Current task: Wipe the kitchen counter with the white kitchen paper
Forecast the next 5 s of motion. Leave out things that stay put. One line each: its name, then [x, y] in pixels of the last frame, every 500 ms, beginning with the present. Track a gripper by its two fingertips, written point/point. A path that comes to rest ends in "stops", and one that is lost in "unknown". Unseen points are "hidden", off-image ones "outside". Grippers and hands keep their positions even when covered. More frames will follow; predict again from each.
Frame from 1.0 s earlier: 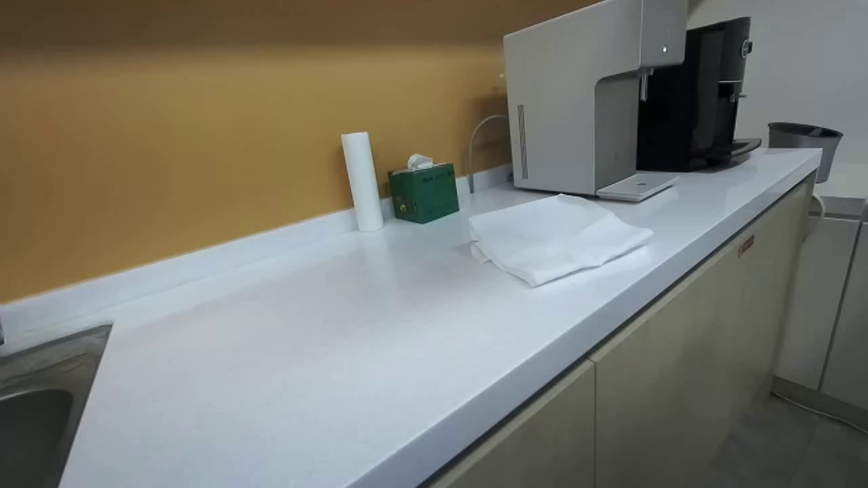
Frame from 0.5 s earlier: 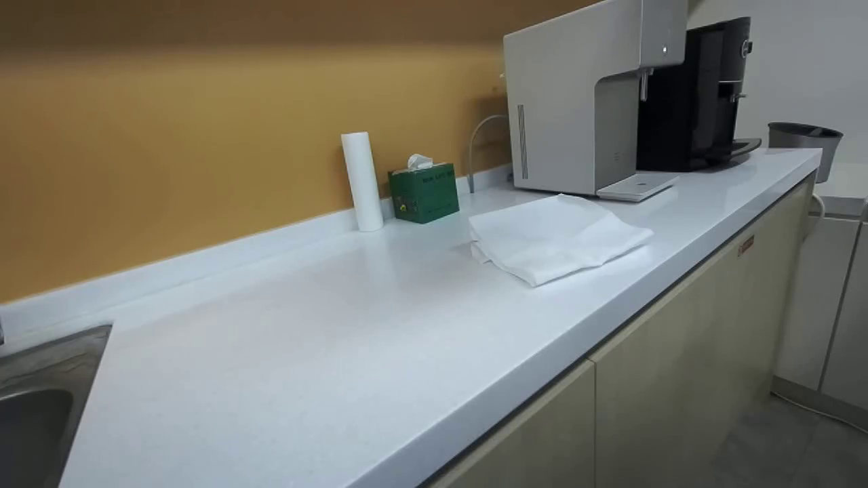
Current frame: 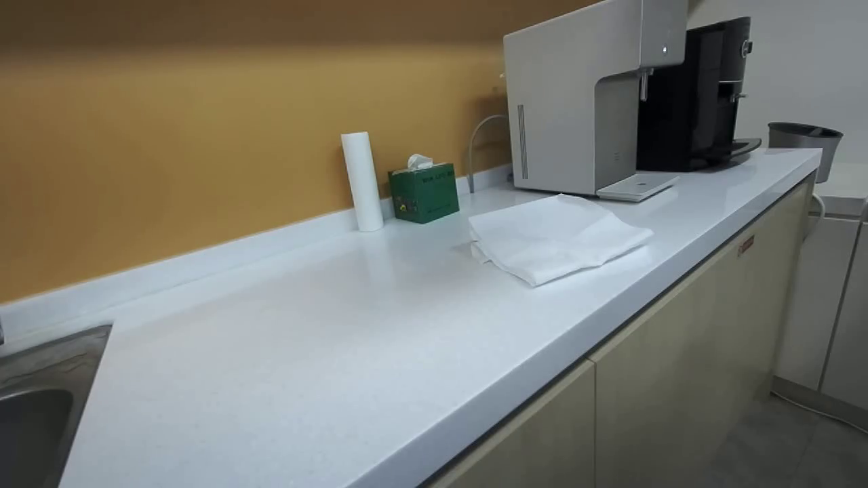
white kitchen paper: [557, 237] [557, 237] [557, 237] [557, 237] [557, 237] [557, 237] [556, 238] [552, 238] [560, 235] [606, 219] [623, 225]
gripper: outside outside [639, 45]/[592, 54] [632, 123]/[590, 140] [620, 142]/[579, 159] [612, 177]/[570, 194] [588, 221]/[550, 237] [564, 244]/[546, 251] [560, 242]/[559, 243] [606, 228]/[605, 229] [621, 236]/[620, 237]

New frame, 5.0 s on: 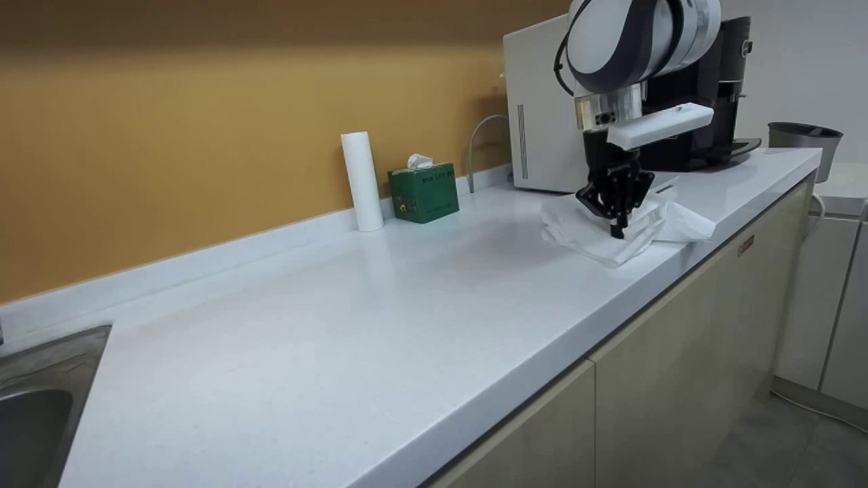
white kitchen paper: [623, 225] [628, 241] [581, 244] [508, 239] [474, 221] [489, 207] [542, 202] [587, 214] [588, 239] [574, 256] [571, 255]
gripper: [621, 236]/[620, 237] [634, 253]/[633, 254] [583, 256]/[582, 257] [504, 253]/[503, 253] [471, 234]/[470, 234] [488, 221]/[487, 221] [538, 215]/[536, 215] [592, 226]/[590, 226] [586, 254]/[585, 255] [578, 265]/[570, 269] [576, 238]/[543, 252]

